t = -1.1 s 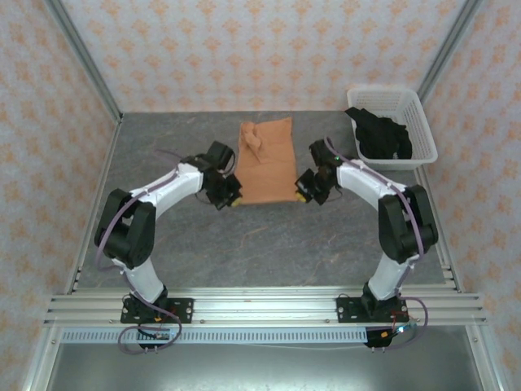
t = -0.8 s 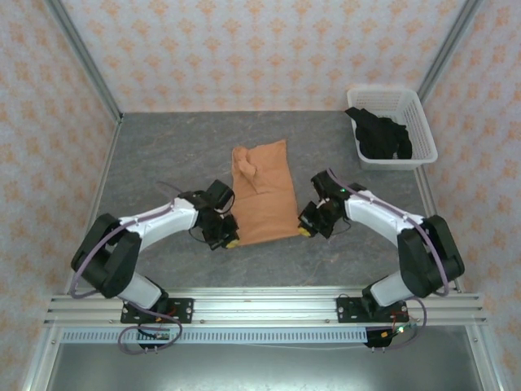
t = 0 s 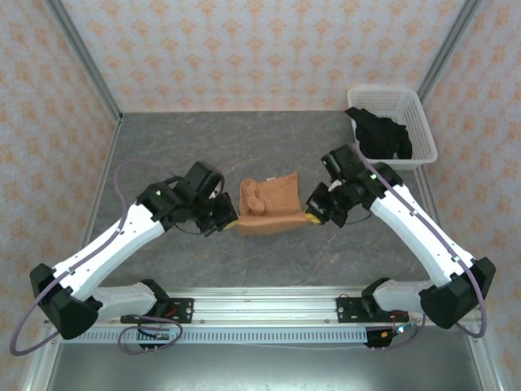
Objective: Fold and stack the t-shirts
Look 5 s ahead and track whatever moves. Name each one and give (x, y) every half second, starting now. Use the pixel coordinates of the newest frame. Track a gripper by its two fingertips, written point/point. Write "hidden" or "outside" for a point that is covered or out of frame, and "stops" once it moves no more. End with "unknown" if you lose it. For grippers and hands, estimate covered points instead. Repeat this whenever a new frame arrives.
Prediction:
orange t-shirt: (270, 207) (271, 204) (268, 196) (268, 196) (268, 196) (243, 182) (212, 164) (170, 147) (163, 137) stops
robot's left gripper: (235, 220)/(235, 220) (238, 185)/(239, 184) (229, 177)/(242, 166) (245, 219)/(257, 201) (269, 230)/(274, 210) (273, 221)/(275, 214) (229, 185)/(229, 185) (174, 163)/(175, 162) (160, 158)/(161, 157) (156, 159)/(175, 140) (133, 170)/(157, 147)
robot's right gripper: (309, 217)/(310, 217) (305, 184)/(305, 184) (288, 156)/(297, 165) (312, 175)/(322, 188) (309, 190)/(319, 202) (309, 193)/(318, 205) (309, 192)/(319, 204) (306, 185)/(315, 197) (303, 176)/(312, 188) (304, 151)/(312, 164) (342, 145)/(365, 164)

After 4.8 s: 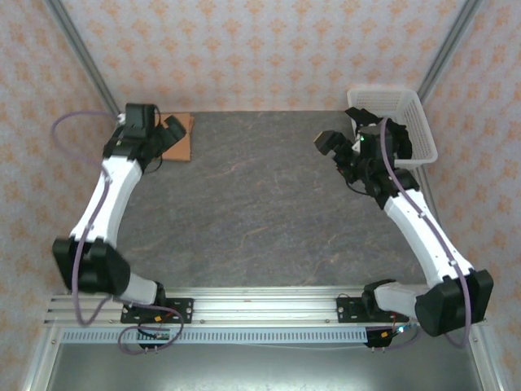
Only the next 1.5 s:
robot's left gripper: (152, 149)/(176, 130) (122, 197)/(152, 181) (135, 198)/(163, 188) (143, 191)/(171, 182)
robot's right gripper: (319, 142)/(337, 161) (365, 168)/(393, 186) (358, 183)/(386, 193) (361, 184)/(388, 193)

